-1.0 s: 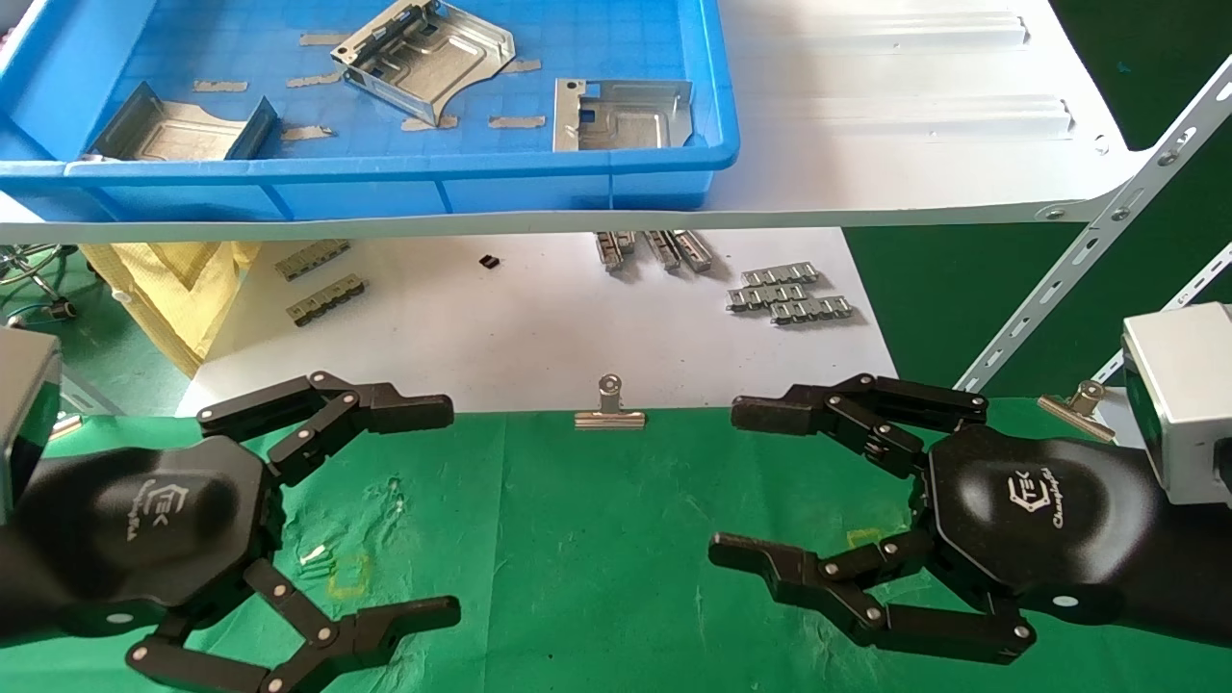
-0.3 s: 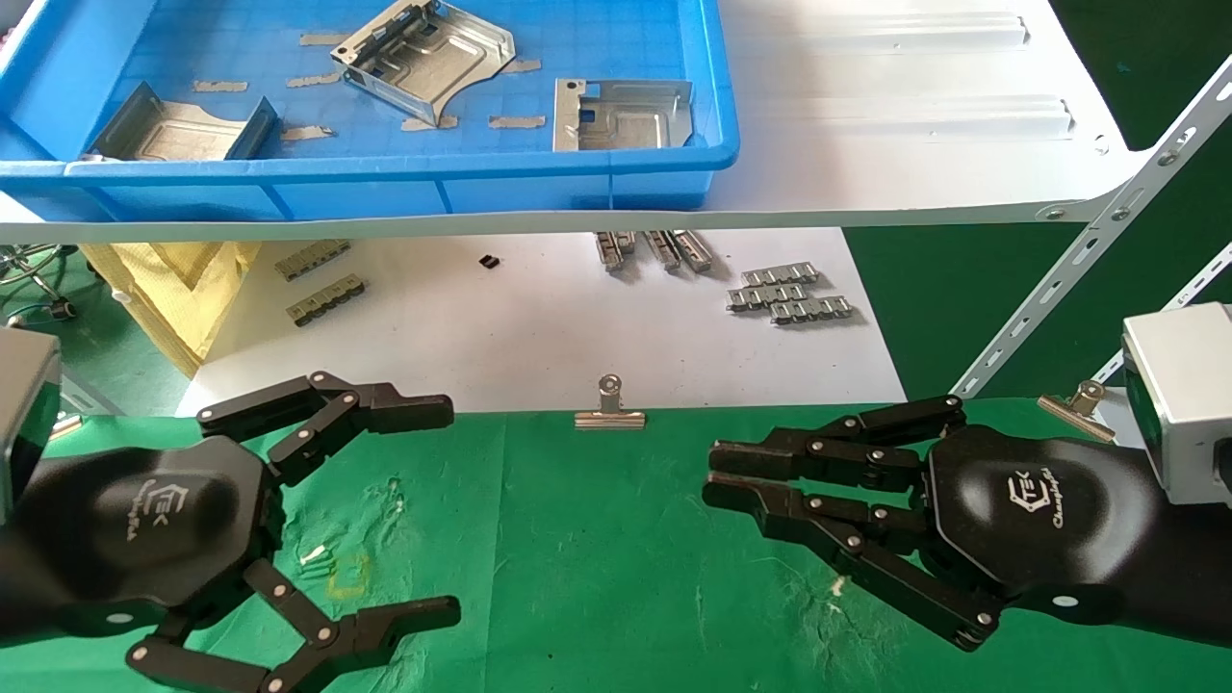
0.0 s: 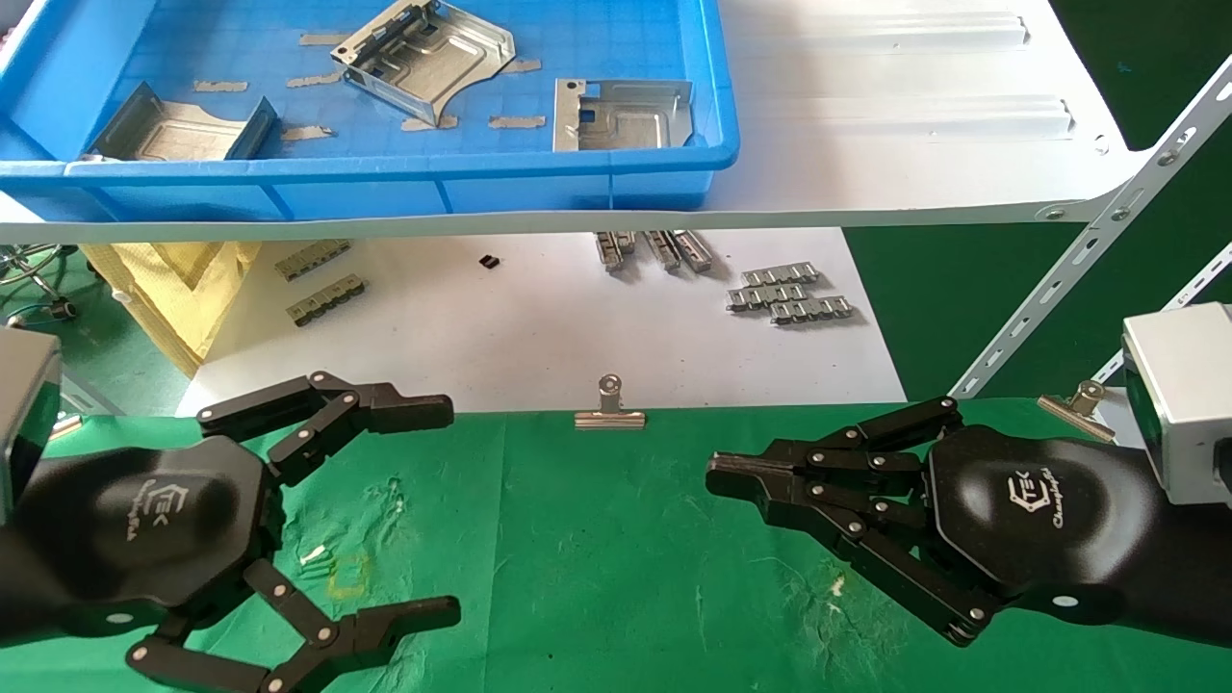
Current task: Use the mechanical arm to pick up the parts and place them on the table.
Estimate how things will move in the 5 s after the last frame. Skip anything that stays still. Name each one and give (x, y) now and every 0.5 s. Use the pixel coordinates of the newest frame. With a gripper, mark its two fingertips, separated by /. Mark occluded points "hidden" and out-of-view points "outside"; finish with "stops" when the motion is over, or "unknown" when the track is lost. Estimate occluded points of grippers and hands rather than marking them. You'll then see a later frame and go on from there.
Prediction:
large metal bracket with curved edge: (425, 58) (425, 58) (425, 58) (425, 58) (425, 58) (425, 58) (427, 60) (436, 54) (445, 48) (454, 42) (377, 349)
robot's left gripper: (452, 578)/(445, 411) (421, 237)/(372, 105) outside outside (436, 43)/outside (425, 42)/(368, 1) (416, 15)/outside outside outside outside (380, 278)/(377, 258)
robot's right gripper: (709, 480)/(711, 463) (710, 476)/(710, 467) (710, 476)/(710, 467) (710, 476)/(710, 467) (710, 476)/(711, 467) (710, 476)/(710, 467) (709, 478)/(711, 465) (711, 501)/(716, 444) (723, 545)/(734, 412) (738, 572)/(749, 396) (741, 577)/(752, 394)

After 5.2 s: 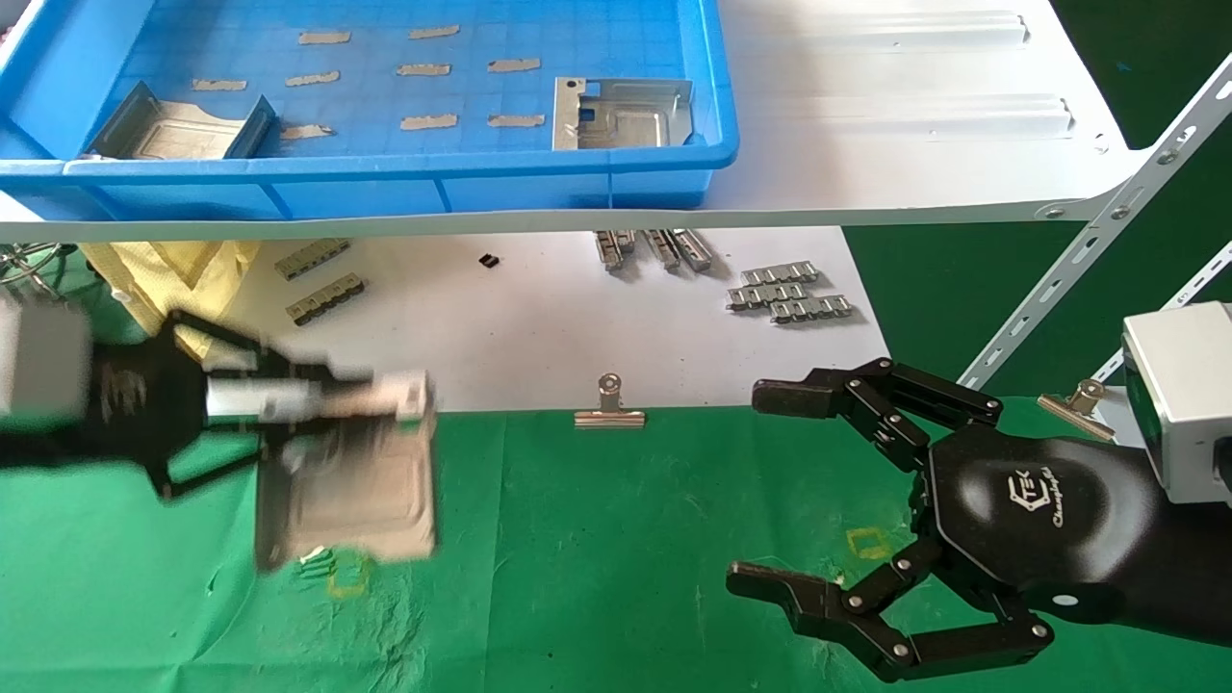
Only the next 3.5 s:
large metal bracket with curved edge: (346, 472) (318, 580) (350, 553) (364, 554) stops
robot's left gripper: (366, 409)/(365, 392) (348, 512)/(350, 498) (368, 492)/(369, 474) (382, 454)/(377, 408) (385, 443)/(368, 365) (407, 460)/(388, 362) (431, 475)/(413, 367) (445, 510)/(430, 383)

